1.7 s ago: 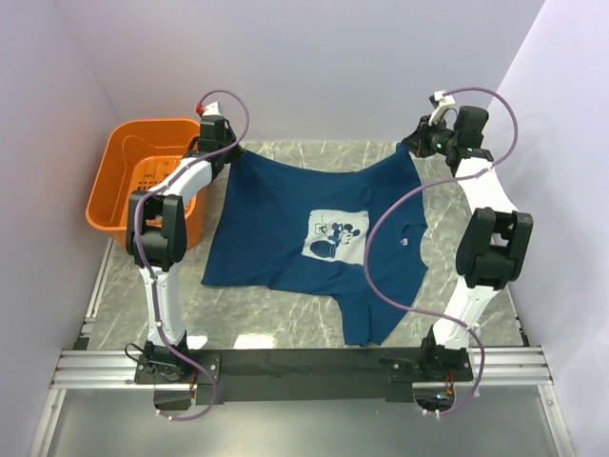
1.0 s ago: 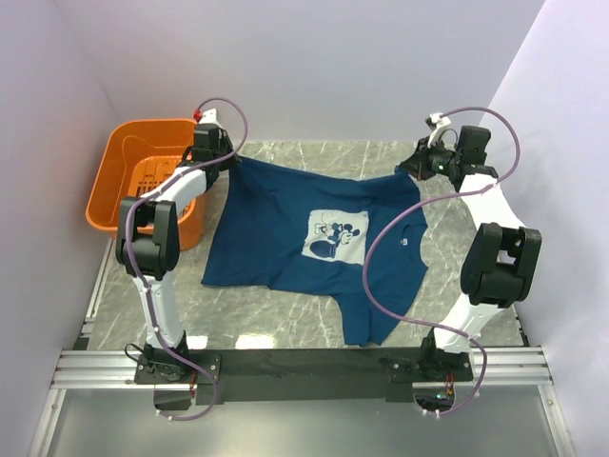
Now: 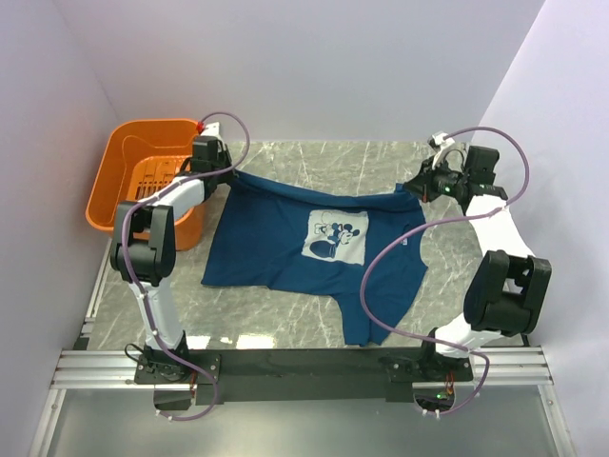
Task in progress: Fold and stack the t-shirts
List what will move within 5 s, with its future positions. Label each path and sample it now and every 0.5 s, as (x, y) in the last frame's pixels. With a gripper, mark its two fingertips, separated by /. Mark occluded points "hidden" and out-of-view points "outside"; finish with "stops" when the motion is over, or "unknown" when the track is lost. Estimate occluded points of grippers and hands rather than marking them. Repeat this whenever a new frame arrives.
robot's left gripper: (234, 171)/(234, 171) (231, 172)/(231, 172) (231, 167)/(231, 167) (230, 174)/(230, 174) (230, 174)/(230, 174) (222, 171)/(235, 171) (220, 159)/(237, 159) (201, 170)/(228, 168) (189, 192)/(218, 187) (191, 210)/(219, 203) (191, 213)/(218, 205)
robot's right gripper: (404, 186)/(404, 186) (403, 195)/(403, 195) (405, 201)/(405, 201) (406, 206)/(406, 206) (402, 217)/(402, 217) (402, 220)/(402, 220) (401, 223)/(401, 223) (401, 240)/(406, 236) (405, 228)/(416, 227) (390, 247)/(400, 245) (389, 250)/(392, 249)

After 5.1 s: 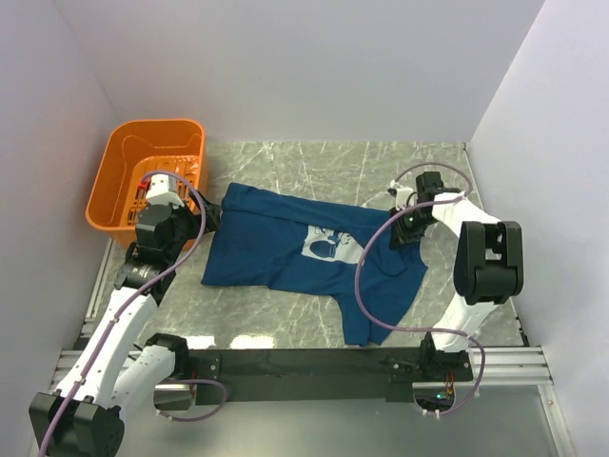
robot's left gripper: (191, 213)/(219, 206) (192, 213)/(220, 206) (196, 217)/(222, 210) (194, 218)/(221, 211) (193, 221)/(220, 213) (194, 222)/(220, 214) (193, 222)/(220, 214) (198, 232)/(224, 224) (203, 237)/(228, 229) (209, 254)/(231, 242) (210, 264)/(229, 250)
robot's right gripper: (390, 247)/(391, 247) (379, 262)/(379, 262) (350, 286)/(353, 276) (364, 243)/(371, 238) (365, 255)/(374, 251) (362, 260)/(362, 260) (332, 270)/(338, 263) (376, 272)/(382, 265) (377, 285)/(380, 282) (381, 278)/(384, 274) (384, 293)/(384, 292)

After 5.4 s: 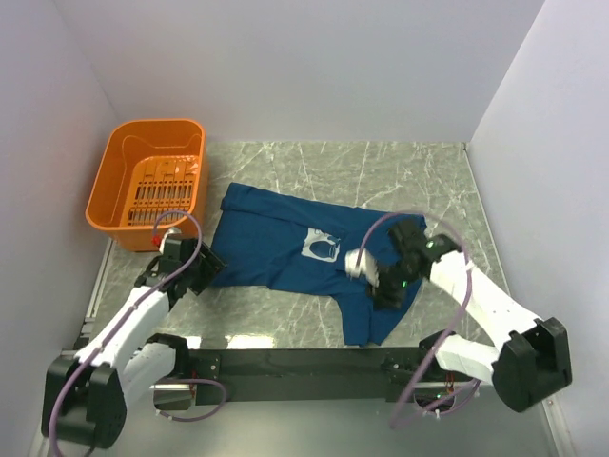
robot's left gripper: (212, 279)/(226, 264) (204, 288)/(216, 273) (205, 283)/(205, 283) (205, 281)/(205, 281) (205, 279)/(205, 279) (208, 276)/(208, 276) (209, 275)/(209, 275) (209, 273)/(209, 273) (208, 273)/(208, 273) stops
robot's right gripper: (373, 310)/(372, 297) (375, 332)/(371, 319) (374, 348)/(367, 336) (352, 337)/(352, 337) (309, 294)/(309, 284) (333, 328)/(328, 316) (322, 342)/(318, 330) (324, 342)/(321, 330) (333, 328)/(333, 328) (372, 306)/(372, 306) (410, 285)/(410, 285)

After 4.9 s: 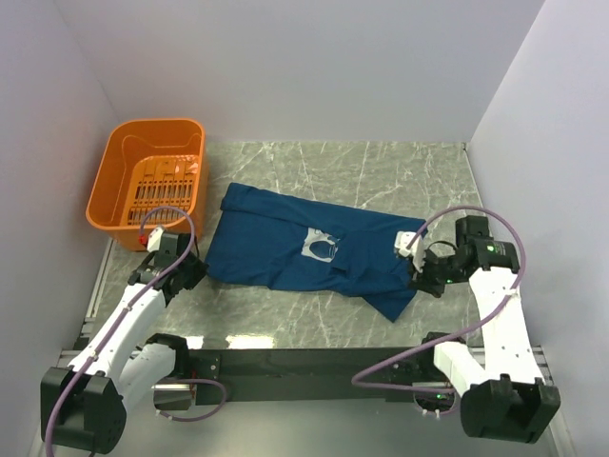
blue t-shirt with white print: (317, 247) (316, 243) (316, 243) (318, 243) (319, 239) (319, 236) (319, 234) stops
orange plastic basket: (147, 182) (147, 182) (147, 182) (147, 182) (143, 176) (141, 173) (141, 167) (142, 163) stops
robot's left gripper: (205, 271)/(205, 271) (197, 266)/(197, 266) (201, 263)/(201, 263) (208, 242)/(208, 242) (212, 227)/(212, 227) (215, 216)/(215, 216) (215, 207)/(215, 207) (217, 202)/(217, 202) (223, 207)/(239, 201) (226, 208)/(244, 203) (223, 227)/(241, 221)
robot's right gripper: (406, 286)/(406, 286) (416, 274)/(416, 274) (413, 273)/(413, 273) (411, 260)/(411, 260) (414, 237)/(414, 237) (413, 225)/(413, 225) (404, 219)/(404, 219) (399, 209)/(399, 209) (397, 209)/(397, 209) (390, 193)/(390, 193) (392, 205)/(392, 205)

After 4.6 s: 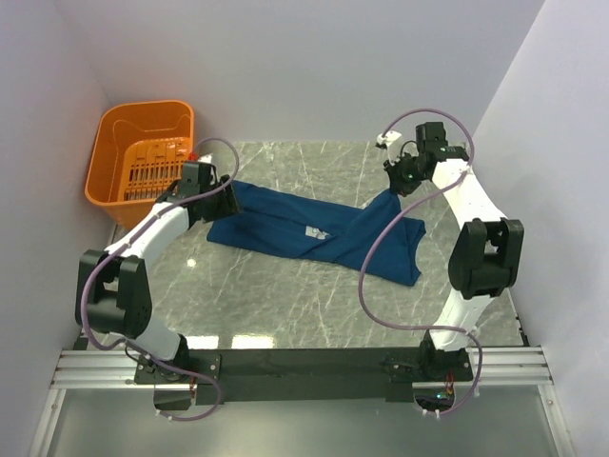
blue t-shirt with white print: (319, 230) (319, 231) (319, 231) (319, 231) (319, 231) (320, 232) (325, 235) (330, 238) stops
robot's left gripper: (224, 215)/(242, 209) (223, 227)/(241, 222) (220, 232)/(238, 226) (223, 244)/(240, 237) (226, 244)/(243, 237) (226, 242)/(243, 235) (227, 239)/(244, 231) (222, 231)/(243, 223) (226, 223)/(245, 215) (235, 196)/(252, 189) (238, 193)/(254, 186)
robot's right gripper: (391, 192)/(391, 192) (393, 209)/(397, 205) (404, 237)/(417, 228) (403, 279)/(413, 272) (402, 280)/(412, 276) (412, 278)/(412, 278) (425, 286)/(425, 286) (433, 288)/(434, 287) (432, 235)/(442, 233) (424, 217)/(433, 219) (426, 229)/(434, 231)

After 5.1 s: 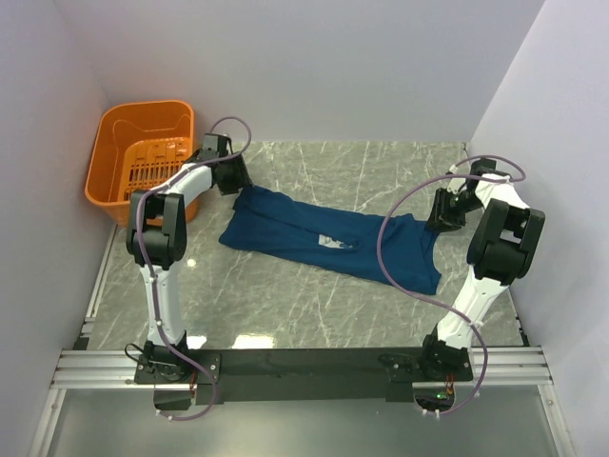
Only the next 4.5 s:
robot's left gripper: (240, 191)/(253, 186) (245, 193)/(249, 191) (247, 192)/(247, 192) (247, 192)/(247, 192) (242, 195)/(242, 195) (241, 194)/(249, 189) (237, 167)/(252, 160) (230, 231)/(246, 226) (227, 238)/(240, 233) (235, 239)/(235, 239)
robot's right gripper: (426, 229)/(434, 232) (425, 227)/(434, 231) (425, 229)/(433, 233) (426, 233)/(426, 233) (440, 224)/(440, 224) (435, 224)/(440, 228) (434, 213)/(444, 213) (426, 258)/(436, 257) (429, 264)/(440, 263) (431, 265)/(441, 264)

